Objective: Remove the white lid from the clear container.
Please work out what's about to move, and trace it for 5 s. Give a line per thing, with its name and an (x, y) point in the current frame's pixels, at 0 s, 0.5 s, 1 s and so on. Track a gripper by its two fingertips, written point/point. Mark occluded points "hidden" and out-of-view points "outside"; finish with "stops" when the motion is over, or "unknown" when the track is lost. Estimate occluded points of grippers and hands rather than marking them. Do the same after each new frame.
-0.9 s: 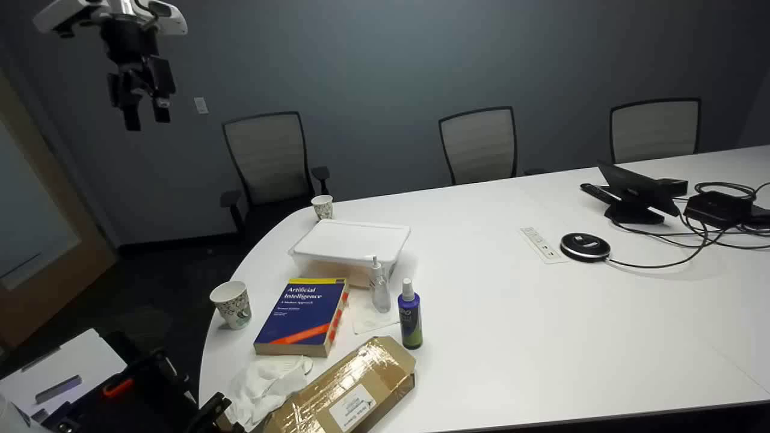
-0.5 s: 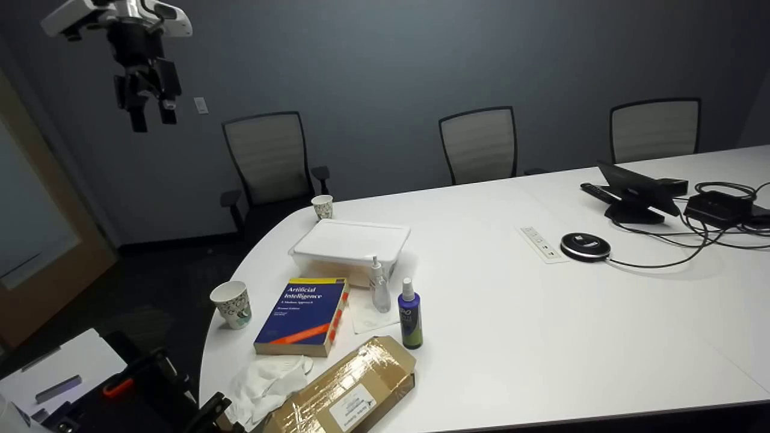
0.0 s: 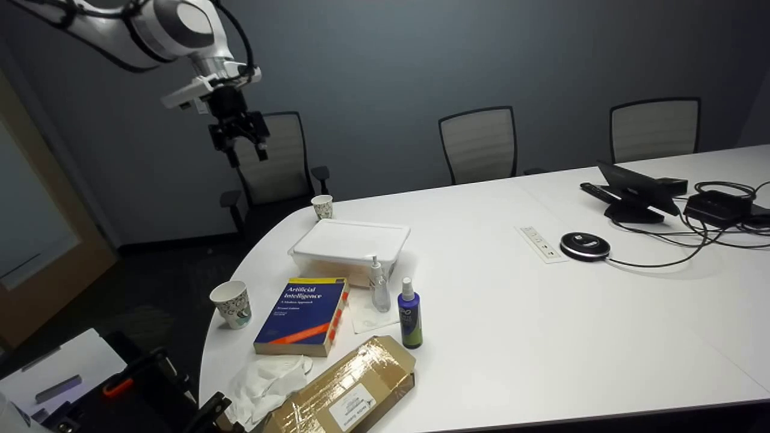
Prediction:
white rectangular lid: (354, 239) (354, 239) (354, 239) (355, 240) (357, 240) (361, 241) (373, 241) (386, 242) (399, 243) (406, 247) (413, 250)
gripper: (264, 161)/(238, 167) (301, 203)/(277, 208) (304, 224)/(282, 228) (310, 231)/(289, 235) (319, 235)/(299, 240) (326, 238)/(307, 243) (336, 238)/(318, 243) (349, 237)/(331, 242) (362, 242)/(344, 247) (368, 244)/(350, 249) (359, 239)/(341, 243)

